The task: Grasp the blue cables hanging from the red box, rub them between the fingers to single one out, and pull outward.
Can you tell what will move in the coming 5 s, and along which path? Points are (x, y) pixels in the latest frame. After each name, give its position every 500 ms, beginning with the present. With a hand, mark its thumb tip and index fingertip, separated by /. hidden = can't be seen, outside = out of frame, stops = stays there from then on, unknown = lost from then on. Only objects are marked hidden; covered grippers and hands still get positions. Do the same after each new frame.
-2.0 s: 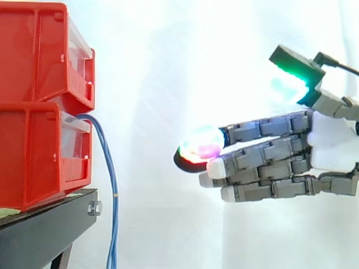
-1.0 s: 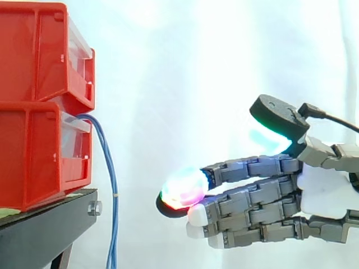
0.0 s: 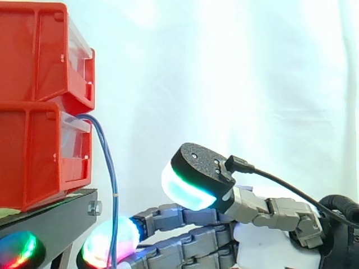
blue cable bundle: (115, 191) (105, 187) (97, 184) (95, 182) (99, 186) (98, 187) (98, 187) (98, 187) (116, 186) (128, 183) (176, 167)
five-fingered robot hand: (176, 183)/(98, 244) (175, 167)/(86, 244) (172, 143)/(75, 232) (172, 127)/(71, 220) (177, 174)/(85, 252) (176, 217)/(93, 267) (166, 234)/(88, 268) (153, 240)/(80, 268) (161, 265)/(84, 268) (168, 230)/(93, 268) (221, 157)/(143, 222)

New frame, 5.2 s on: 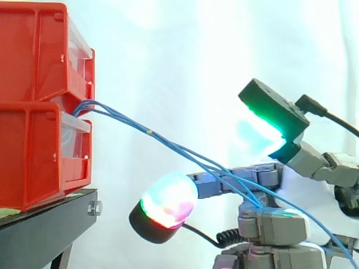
blue cable bundle: (195, 161) (190, 161) (185, 161) (185, 154) (191, 140) (198, 126) (199, 117) (199, 114) (201, 115) (212, 117) (212, 115)
five-fingered robot hand: (242, 128)/(164, 203) (215, 122)/(151, 196) (187, 116)/(139, 188) (172, 107)/(137, 176) (177, 95)/(148, 155) (182, 82)/(160, 135) (181, 87)/(168, 123) (183, 79)/(167, 120) (178, 81)/(168, 117) (184, 80)/(169, 107) (182, 74)/(170, 103)

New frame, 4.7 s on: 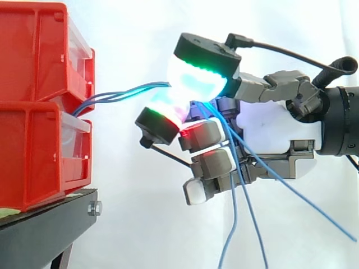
blue cable bundle: (216, 118) (210, 113) (208, 106) (209, 112) (204, 110) (199, 138) (194, 152) (202, 140) (200, 127) (200, 121) (199, 120)
five-fingered robot hand: (186, 80)/(169, 103) (178, 71)/(171, 104) (189, 69)/(174, 97) (195, 82)/(179, 102) (189, 80)/(178, 113) (203, 127)/(191, 156) (212, 141)/(203, 182) (200, 125)/(199, 158) (196, 113)/(191, 142) (192, 97)/(185, 134) (186, 100)/(184, 132)

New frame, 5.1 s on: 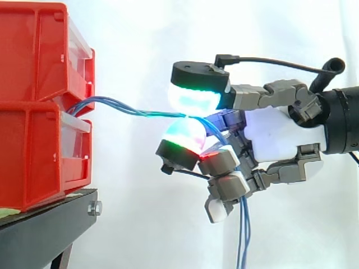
blue cable bundle: (199, 119) (202, 122) (202, 121) (204, 113) (206, 119) (209, 137) (204, 148) (201, 155) (212, 149) (216, 130) (215, 113)
five-fingered robot hand: (185, 102)/(185, 132) (196, 108)/(183, 129) (193, 89)/(182, 129) (185, 85)/(182, 119) (189, 98)/(186, 124) (201, 117)/(192, 145) (206, 117)/(188, 161) (215, 138)/(191, 173) (229, 146)/(200, 165) (211, 114)/(201, 145) (209, 96)/(200, 124)

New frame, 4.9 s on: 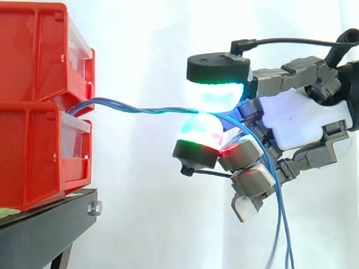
blue cable bundle: (213, 115) (221, 105) (225, 122) (218, 128) (214, 121) (214, 118) (216, 108) (214, 101) (217, 103) (220, 105) (221, 106)
five-fingered robot hand: (207, 99)/(201, 128) (219, 83)/(196, 107) (213, 99)/(201, 131) (204, 108)/(203, 141) (204, 84)/(197, 134) (209, 94)/(195, 128) (212, 91)/(191, 110) (199, 66)/(186, 103) (192, 68)/(185, 103) (193, 67)/(186, 103) (198, 64)/(188, 102)

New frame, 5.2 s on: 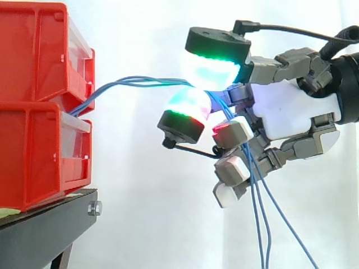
blue cable bundle: (219, 104) (211, 94) (211, 93) (215, 95) (219, 95) (217, 94) (214, 99) (216, 96) (222, 111) (227, 134) (225, 136)
five-fingered robot hand: (202, 72)/(188, 102) (193, 61)/(183, 97) (192, 54)/(182, 95) (196, 68)/(185, 98) (201, 71)/(190, 99) (192, 63)/(191, 98) (208, 76)/(187, 100) (205, 72)/(187, 98) (206, 78)/(197, 118) (230, 117)/(218, 150) (238, 121)/(222, 152)

